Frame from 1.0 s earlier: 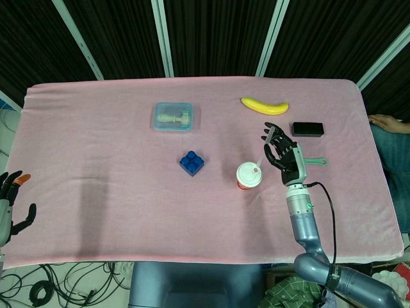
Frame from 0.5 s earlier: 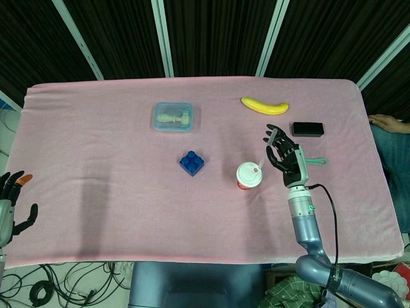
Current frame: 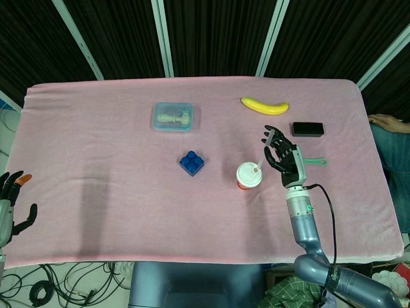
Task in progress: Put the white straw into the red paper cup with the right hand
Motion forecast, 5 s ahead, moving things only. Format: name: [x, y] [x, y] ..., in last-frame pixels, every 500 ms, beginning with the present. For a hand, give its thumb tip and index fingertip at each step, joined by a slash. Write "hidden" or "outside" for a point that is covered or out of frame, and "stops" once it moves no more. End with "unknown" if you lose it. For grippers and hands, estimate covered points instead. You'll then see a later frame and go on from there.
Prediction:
white straw: [265, 150] [263, 151] [262, 152] [262, 152] [260, 156] [258, 162] [257, 168] [256, 173] [257, 176] stops
right robot hand: [266, 148]/[265, 126] [263, 150]/[263, 129] [263, 150]/[262, 130] [262, 150]/[262, 130] [261, 153]/[261, 134] [260, 160]/[259, 142] [259, 166]/[257, 149] [259, 171]/[257, 155] [260, 174]/[265, 151] [271, 171]/[281, 142] [303, 181]/[314, 145]
human hand on the left: [375, 115]/[368, 116] [375, 114]/[368, 116] [381, 106]/[367, 114] [383, 109]/[368, 117] [383, 112]/[368, 119] [383, 112]/[368, 119] [383, 112]/[368, 119] [383, 112]/[368, 119] [383, 112]/[368, 119] [383, 112]/[368, 119] [384, 106]/[367, 115]

